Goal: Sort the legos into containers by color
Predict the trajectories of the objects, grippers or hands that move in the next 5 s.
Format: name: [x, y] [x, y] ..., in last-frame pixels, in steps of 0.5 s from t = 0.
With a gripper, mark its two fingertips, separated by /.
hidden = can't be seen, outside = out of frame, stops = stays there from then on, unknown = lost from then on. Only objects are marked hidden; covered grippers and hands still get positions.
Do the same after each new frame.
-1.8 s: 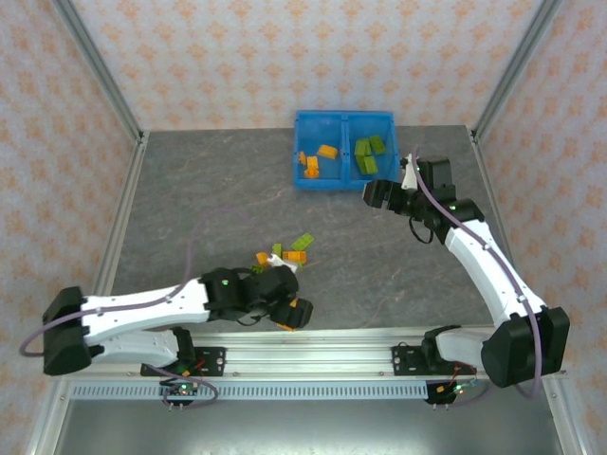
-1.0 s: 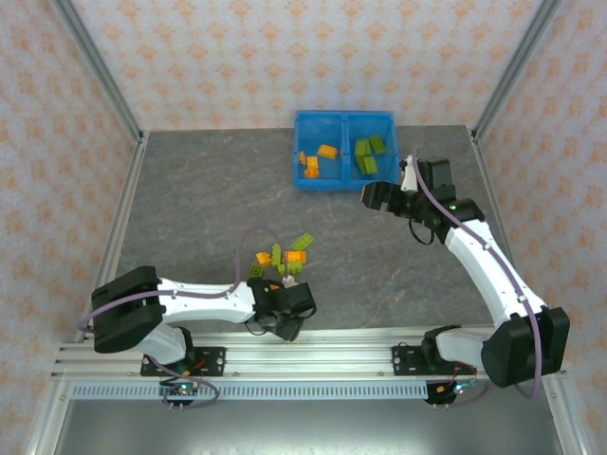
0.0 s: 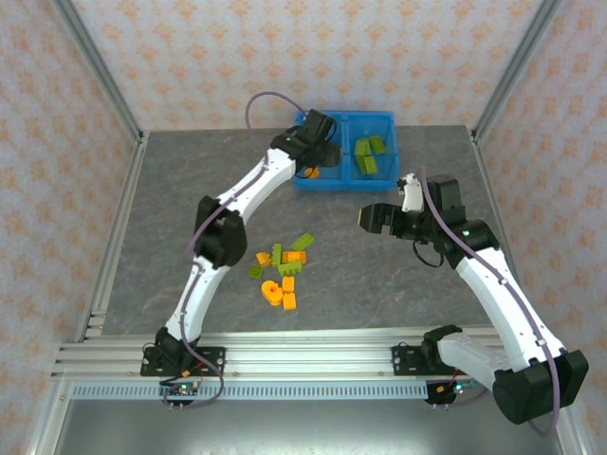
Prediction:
orange rounded lego piece: [272, 293] [272, 293] [272, 293] [272, 293] [272, 293] hidden hidden [292, 212] hidden [321, 164] [323, 165]
robot's left gripper: [318, 155]/[332, 155] [317, 161]/[337, 161] [284, 126]/[315, 129] [198, 206]/[235, 216] [194, 265]/[216, 301] [204, 272]/[219, 311] [207, 269]/[222, 308] [212, 225]/[239, 259] [224, 214]/[251, 245] [222, 215]/[254, 231] [237, 256]/[262, 251]
robot's right gripper: [362, 217]/[388, 221] [366, 214]/[392, 219] [340, 229]/[368, 224] [271, 303]/[291, 283] [261, 295]/[272, 283] [264, 300]/[276, 285] [275, 288]/[282, 280] [305, 179]/[316, 175] [313, 148]/[323, 147] [313, 151]/[330, 148] [328, 174]/[353, 178]

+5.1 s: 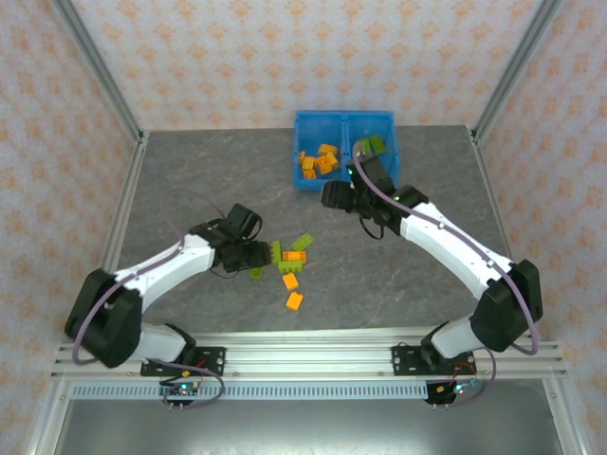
small orange lego brick: hidden [264, 259] [262, 260] hidden hidden hidden hidden [307, 167] stops
narrow green lego brick: [276, 251] [277, 251] [285, 251] [285, 251] [285, 251] [285, 251] hidden hidden hidden [281, 238] [280, 237]
long orange lego brick: [294, 257] [294, 257] [303, 257] [303, 257] [304, 257] [305, 257] hidden hidden hidden hidden [307, 254]
robot's left gripper: [243, 263]/[264, 259] [253, 262]/[270, 258] [251, 260]/[269, 258] [256, 257]/[267, 256] [286, 165]/[296, 164] [312, 140]/[325, 139] [305, 126]/[325, 125] [222, 138]/[264, 154] [219, 244]/[236, 282] [222, 255]/[236, 293] [222, 255]/[237, 293]
robot's right gripper: [329, 193]/[354, 198] [335, 206]/[360, 210] [335, 206]/[361, 211] [328, 228]/[351, 227] [327, 231]/[352, 226] [338, 214]/[363, 213] [340, 216]/[366, 215] [291, 277]/[308, 258] [287, 280]/[293, 257] [286, 275]/[290, 261] [287, 274]/[289, 262]

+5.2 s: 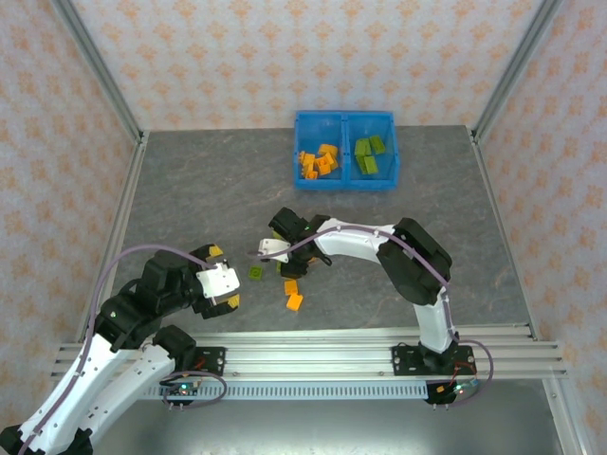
long green lego brick: [290, 267] [297, 251] [344, 170] hidden [370, 151] [370, 151] [370, 151] [370, 151] [370, 151] hidden hidden
narrow green lego brick: [280, 237] [280, 237] [280, 237] [280, 237] [280, 237] [280, 237] [284, 230] [292, 216] hidden hidden [378, 177]
robot's left gripper: [223, 255]/[237, 293] [227, 249]/[242, 287] [244, 222]/[266, 260] [250, 224]/[270, 260] [246, 223]/[275, 226] [268, 234]/[291, 225] [276, 238]/[286, 233] [303, 190]/[310, 187] [359, 127]/[367, 126] [371, 136]/[380, 137] [357, 126]/[378, 128]
robot's right gripper: [288, 272]/[289, 264] [295, 255]/[298, 247] [352, 159]/[361, 157] [359, 138]/[370, 140] [366, 140]/[382, 144] [336, 194]/[356, 199] [329, 215]/[348, 221] [334, 212]/[354, 217] [372, 210]/[394, 217] [380, 215]/[403, 223] [384, 217]/[408, 226]

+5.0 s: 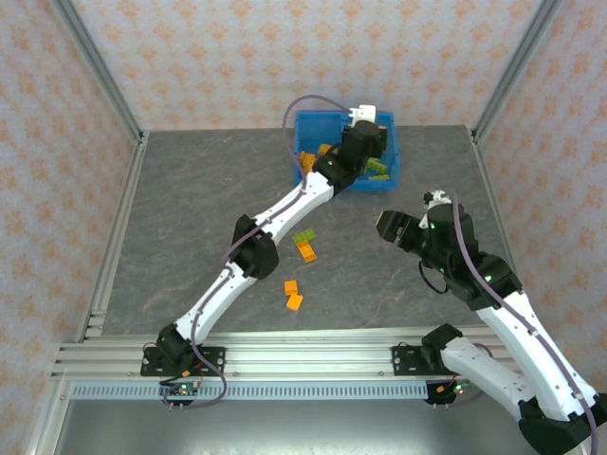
flat green lego brick: [303, 236] [303, 236] [303, 236] [303, 237] [302, 238] [302, 232] [312, 205] [325, 178] hidden hidden [354, 156]
robot's left gripper: [357, 126]/[378, 128] [257, 103]/[290, 111] [230, 226]/[245, 266] [234, 259]/[238, 298] [237, 254]/[241, 293] [237, 253]/[241, 292] [241, 242]/[253, 280] [252, 223]/[270, 262] [244, 199]/[273, 230] [266, 205]/[290, 238] [279, 215]/[309, 231]
robot's right gripper: [384, 218]/[408, 226] [350, 229]/[375, 231] [308, 222]/[335, 229] [295, 232]/[318, 240] [298, 236]/[314, 241] [298, 230]/[306, 232] [303, 207]/[311, 209] [355, 145]/[365, 148] [365, 144]/[376, 147] [360, 138]/[377, 144] [378, 163]/[410, 174]

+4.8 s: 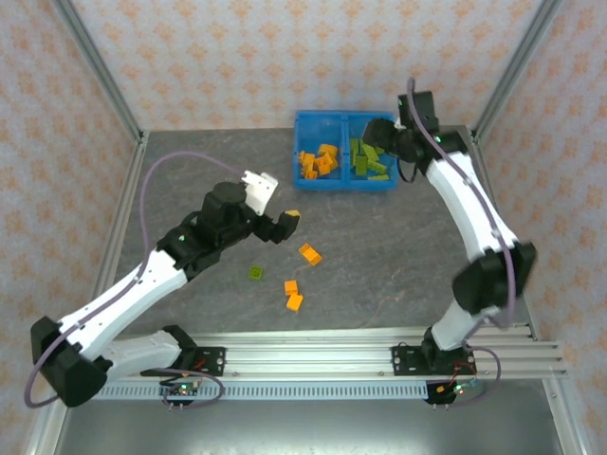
long orange lego brick: [310, 254] [310, 254] [310, 254] [310, 254] [301, 246] hidden hidden hidden [328, 146] stops
robot's left gripper: [264, 193]/[295, 213] [289, 248]/[319, 255] [298, 261]/[328, 253] [301, 260]/[316, 254] [296, 248]/[305, 245] [304, 116]/[314, 114] [307, 125]/[316, 124] [288, 110]/[311, 108] [262, 121]/[295, 139] [211, 235]/[228, 276] [214, 273]/[219, 314]
robot's right gripper: [370, 134]/[395, 144] [390, 192]/[423, 203] [390, 195]/[424, 205] [384, 204]/[418, 209] [358, 250]/[381, 245] [358, 231]/[381, 229] [360, 228]/[384, 227] [361, 222]/[386, 222] [324, 257]/[351, 242] [276, 286]/[306, 273] [284, 294]/[307, 286]

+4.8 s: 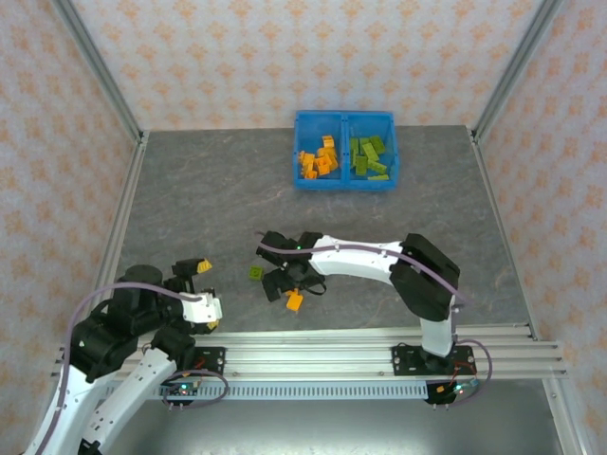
orange square lego brick: [291, 287] hidden hidden hidden hidden [316, 150] [316, 150] [316, 150] [316, 150] hidden hidden
orange square lego brick: [295, 301] [295, 301] [295, 301] [295, 301] [295, 301] [295, 301] [295, 301] hidden hidden hidden [305, 150]
robot's left gripper: [211, 268]/[218, 309] [216, 275]/[221, 316] [236, 256]/[248, 297] [245, 195]/[273, 223] [273, 202]/[296, 236] [267, 202]/[290, 236] [257, 268]/[255, 310] [254, 286]/[250, 327] [254, 287]/[251, 328] [259, 275]/[262, 317] [253, 211]/[282, 238]
robot's right gripper: [276, 292]/[306, 280] [290, 293]/[301, 290] [302, 242]/[312, 241] [319, 147]/[329, 148] [309, 140]/[326, 143] [307, 146]/[332, 146] [299, 291]/[321, 271] [288, 315]/[307, 289] [293, 308]/[304, 293] [295, 288]/[304, 278] [306, 196]/[318, 192]

